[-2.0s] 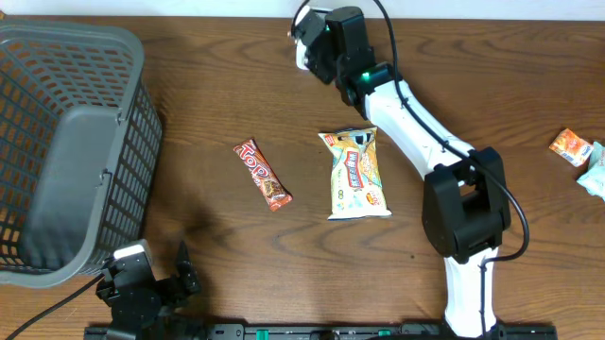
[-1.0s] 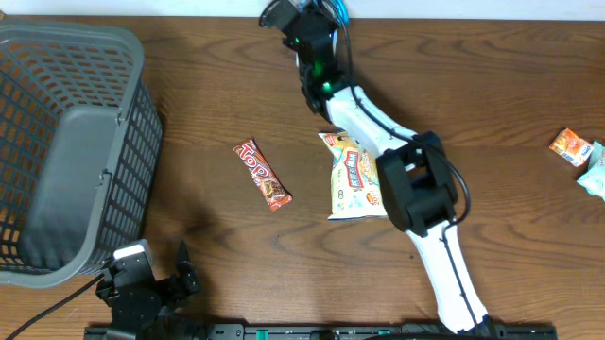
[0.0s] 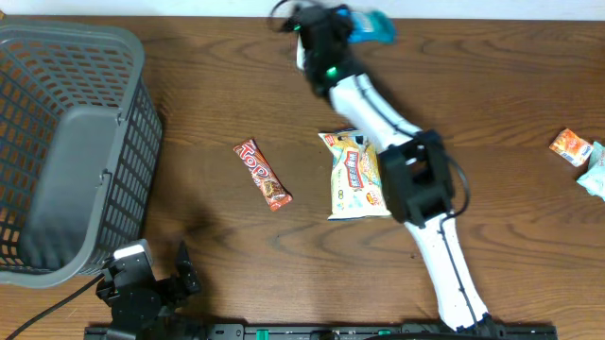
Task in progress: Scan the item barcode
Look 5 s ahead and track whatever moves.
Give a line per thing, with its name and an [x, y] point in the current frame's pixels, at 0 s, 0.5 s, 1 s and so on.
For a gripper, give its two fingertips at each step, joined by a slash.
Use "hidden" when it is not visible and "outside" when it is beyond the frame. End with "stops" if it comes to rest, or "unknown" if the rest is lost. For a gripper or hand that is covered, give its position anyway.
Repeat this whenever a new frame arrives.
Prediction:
blue mouthwash bottle: [361, 26] [484, 77] [547, 121] [572, 138] stops
yellow snack bag: [355, 174] [355, 174] [355, 174] [355, 174] [355, 174] [356, 175] [358, 177] [318, 206] [311, 204] [312, 194] [305, 192]
small orange packet: [571, 147] [571, 147] [584, 174] [590, 185] stops
robot's right gripper: [349, 19]/[355, 9] [480, 59]/[492, 52] [547, 103]/[579, 96] [472, 40]/[527, 37] [318, 144]/[363, 145] [334, 174]/[373, 176] [356, 178]/[356, 178] [306, 212]/[306, 212] [304, 203]/[304, 203] [306, 189]/[308, 191] [307, 189]/[307, 189]

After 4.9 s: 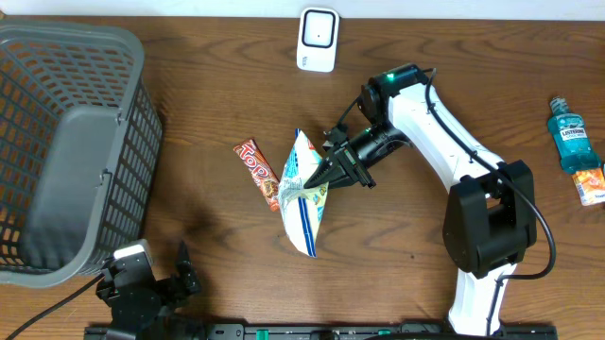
yellow snack bag: [303, 192] [312, 193] [318, 194] [318, 194] [318, 193] [322, 189] [328, 179] [332, 169] [316, 152] [308, 162] [330, 158]
robot's right gripper: [307, 189]/[307, 189] [321, 183]/[321, 183] [312, 155]/[352, 172] [289, 169]/[322, 184] [311, 188]/[316, 190] [304, 189]/[304, 189] [325, 170]/[325, 170] [328, 160]/[328, 160] [314, 150]/[314, 150] [305, 162]/[305, 162] [326, 154]/[326, 154]

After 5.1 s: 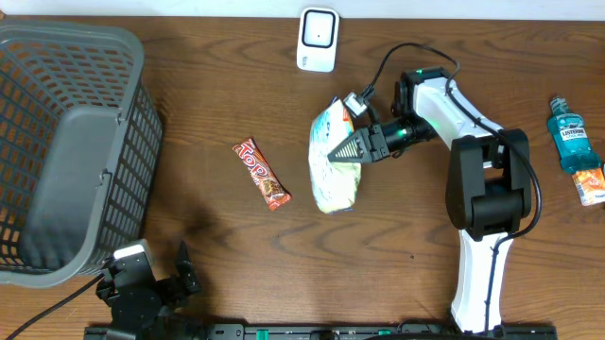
yellow snack bag: [335, 157] [341, 155] [311, 154] [302, 145] [300, 142] [305, 111] [310, 56] [300, 71] [292, 96] stops
robot's right gripper: [330, 160]/[330, 160] [338, 153]/[338, 153] [305, 150]/[305, 150] [282, 87]/[283, 86] [287, 144]/[305, 132] [297, 122]/[297, 122] [290, 10]/[290, 10] outside [266, 65]/[294, 32] [278, 92]/[289, 48] [283, 107]/[290, 74]

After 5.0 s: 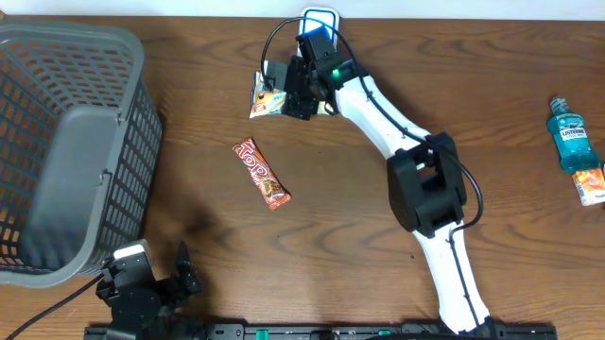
blue mouthwash bottle: [572, 138] [572, 138] [572, 138] [572, 138] [572, 138] [572, 138] [572, 138] [595, 156] hidden [601, 161] [601, 161]
yellow snack bag: [292, 96] [290, 93] [281, 53] [275, 40] [306, 37] [389, 48] [489, 87] [560, 122] [574, 128] stops
small orange packet: [590, 185] [590, 185] [590, 185] [590, 185] [590, 185] [590, 185] [590, 185] [589, 197] hidden [589, 200] [589, 200]
robot's right gripper: [283, 107]/[290, 74] [291, 93]/[291, 93] [282, 51]/[282, 51] [271, 19]/[271, 19] [279, 30]/[279, 30] [381, 45]/[381, 45] [498, 89]/[498, 89] [572, 119]/[590, 119] [479, 42]/[517, 52] [296, 130]/[330, 118] [252, 183]/[278, 151]

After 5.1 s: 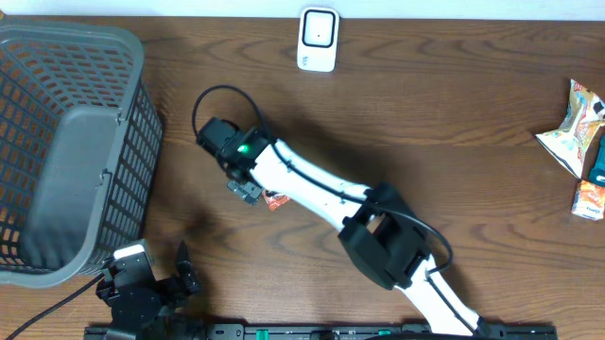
red candy bar: [262, 174] [262, 174] hidden [269, 195] [255, 195] [251, 196] [266, 187] [280, 178] [280, 178] [280, 178] [281, 186]
robot's right gripper: [252, 186]/[276, 154] [256, 175]/[265, 163] [275, 184]/[275, 184] [264, 192]/[264, 192] [251, 190]/[251, 190] [248, 192]/[248, 192] [262, 179]/[262, 179] [272, 159]/[280, 149] [284, 184]/[311, 155] [283, 209]/[296, 176] [286, 196]/[300, 168]

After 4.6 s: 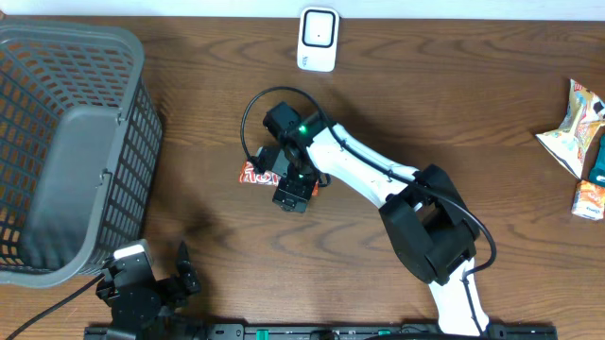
red candy bar: [280, 178] [281, 187] [283, 196] [273, 191] [267, 185] [273, 161] [289, 91] [322, 48] [324, 54] [417, 73] [522, 93]
robot's right gripper: [286, 209]/[299, 176] [287, 190]/[297, 169] [296, 202]/[296, 202] [280, 216]/[280, 216] [273, 200]/[273, 200] [278, 173]/[278, 173] [293, 103]/[293, 103] [327, 57]/[327, 57] [323, 65]/[323, 65] [421, 81]/[421, 81] [558, 103]/[558, 103]

